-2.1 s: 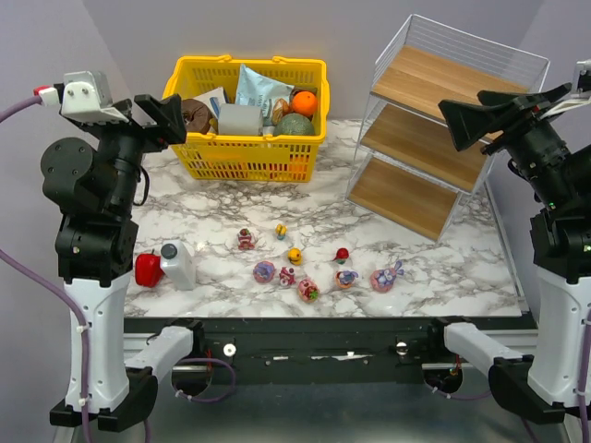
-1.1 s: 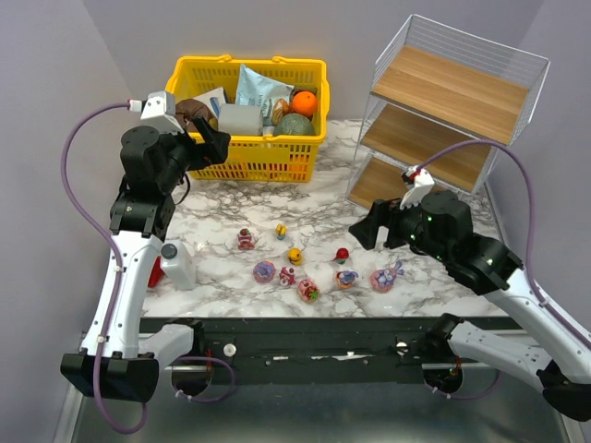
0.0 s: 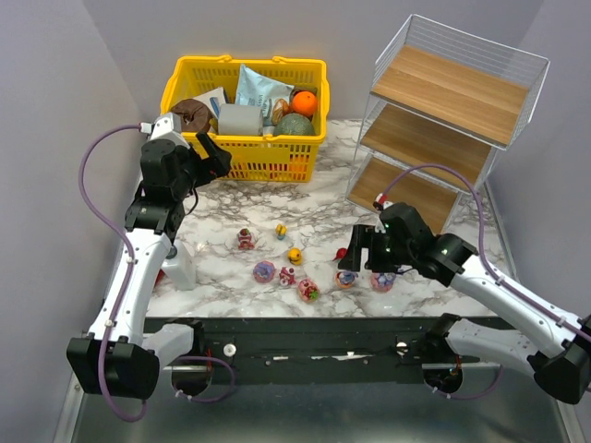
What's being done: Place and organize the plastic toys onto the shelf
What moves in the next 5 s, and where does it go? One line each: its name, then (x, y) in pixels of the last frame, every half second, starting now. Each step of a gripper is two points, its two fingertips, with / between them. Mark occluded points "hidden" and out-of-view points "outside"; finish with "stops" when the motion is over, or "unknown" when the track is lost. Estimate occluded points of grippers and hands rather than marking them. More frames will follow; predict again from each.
purple bunny cupcake toy: (345, 278) (345, 278) (345, 278) (345, 278) (354, 263) (375, 237) hidden hidden hidden hidden hidden
robot's left gripper: (200, 163)/(228, 153) (209, 167)/(237, 159) (210, 169)/(238, 160) (210, 171)/(238, 163) stops
robot's right gripper: (340, 266)/(363, 266) (336, 279)/(359, 272) (338, 276)/(357, 272) (343, 275)/(354, 273) (351, 261)/(362, 261) (373, 232)/(384, 233) (380, 210)/(390, 213) (387, 199)/(397, 203) (390, 198)/(399, 203) (386, 211)/(395, 216) (394, 209)/(403, 215)

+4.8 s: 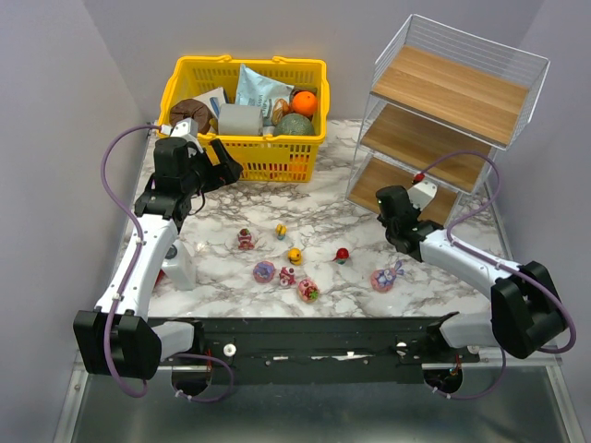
purple bunny cupcake toy: hidden hidden hidden hidden hidden hidden hidden (388, 244) (388, 244) (388, 244) (370, 245)
robot's left gripper: (213, 174)/(240, 166) (214, 175)/(241, 166) (215, 176)/(242, 168) (215, 176)/(242, 168) (215, 177)/(242, 169) (215, 178)/(242, 170) (215, 179)/(242, 171) (215, 179)/(242, 171) (228, 185)/(254, 179) (273, 190)/(298, 194) (281, 192)/(305, 197)
robot's right gripper: (390, 210)/(399, 215) (394, 206)/(403, 211) (395, 201)/(405, 207) (398, 197)/(407, 203) (400, 190)/(409, 195) (401, 188)/(410, 194) (402, 188)/(413, 197) (401, 188)/(416, 200) (383, 211)/(403, 223) (379, 241)/(397, 250) (382, 239)/(382, 239)

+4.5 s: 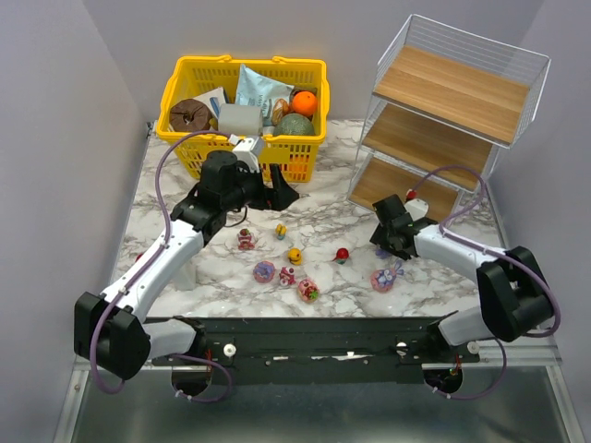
purple bunny cupcake toy: (388, 244) (370, 245) (353, 247) (344, 257) (348, 279) (350, 274) (347, 238) (342, 190) (341, 188) (343, 188) (350, 187)
robot's left gripper: (273, 190)/(298, 194) (281, 192)/(305, 197) (297, 192)/(318, 209) (328, 233)/(325, 273) (348, 272)/(337, 303) (346, 276)/(340, 297) (338, 227)/(350, 244) (328, 190)/(347, 199) (328, 189)/(347, 198) (330, 188)/(349, 197) (324, 188)/(356, 203)
robot's right gripper: (379, 241)/(397, 250) (382, 239)/(382, 239) (354, 235)/(354, 235) (355, 275)/(355, 275) (360, 291)/(360, 291) (356, 285)/(361, 289) (359, 234)/(373, 235) (362, 187)/(374, 185) (352, 178)/(365, 175) (358, 177)/(358, 177) (365, 173)/(365, 172)

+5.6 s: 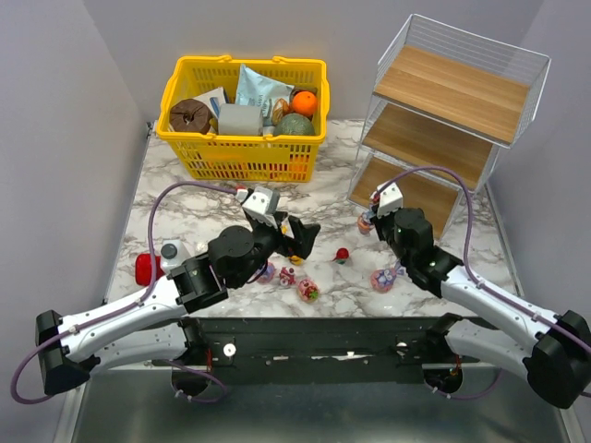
purple bunny cupcake toy: (367, 221) (371, 211) hidden hidden hidden hidden hidden hidden hidden (399, 203) (399, 203)
robot's left gripper: (287, 213)/(318, 224) (284, 230)/(313, 241) (281, 228)/(309, 241) (280, 227)/(309, 240) (280, 226)/(309, 240) (278, 225)/(307, 239) (278, 225)/(307, 239) (278, 224)/(307, 238) (277, 224)/(306, 238) (276, 225)/(305, 239) (327, 242)/(353, 251)
robot's right gripper: (378, 209)/(378, 209) (388, 192)/(388, 191) (388, 194)/(388, 193) (398, 193)/(398, 193) (402, 193)/(402, 193) (402, 194)/(404, 193) (400, 197)/(407, 193) (405, 202)/(416, 196) (408, 198)/(427, 189) (403, 192)/(421, 184) (398, 206)/(412, 205)

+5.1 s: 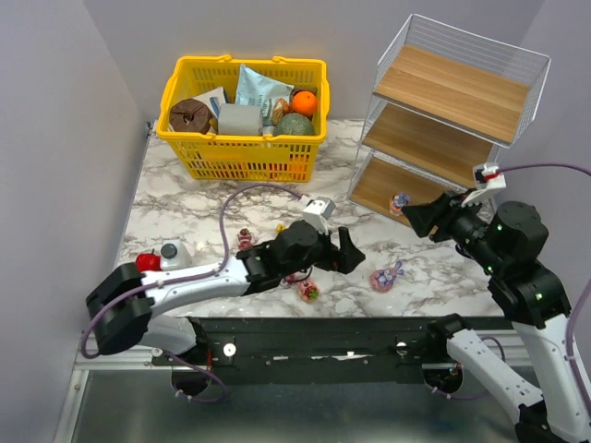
purple bunny pink donut toy: (385, 278) (385, 278) (386, 277) (392, 273) (394, 271) (397, 266) (405, 256) (425, 234) hidden hidden hidden
robot's left gripper: (338, 247)/(364, 255) (370, 271)/(388, 288) (371, 271)/(384, 291) (380, 271)/(389, 286) (381, 266)/(393, 284) (387, 263)/(398, 281) (392, 252)/(406, 267) (417, 233)/(434, 246) (423, 225)/(441, 237) (417, 224)/(435, 234) (417, 216)/(434, 227)
robot's right gripper: (403, 207)/(418, 205) (409, 221)/(424, 218) (414, 228)/(430, 223) (413, 231)/(431, 225) (416, 231)/(433, 226) (418, 233)/(435, 228) (419, 235)/(437, 230) (426, 241)/(444, 237) (436, 248)/(453, 243) stops

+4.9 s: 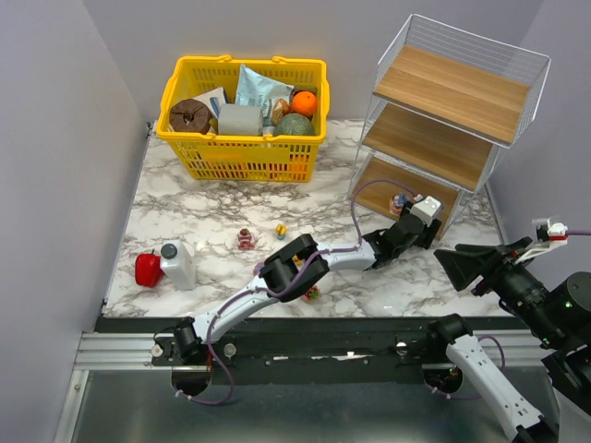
robot's left gripper: (416, 216)/(433, 227) (419, 217)/(435, 229) (419, 217)/(435, 229) (417, 215)/(437, 230) (417, 219)/(435, 233) (418, 226)/(429, 235) (421, 222)/(431, 231) (410, 227)/(422, 236) (389, 210)/(411, 225) (356, 204)/(379, 215) (371, 199)/(380, 200)

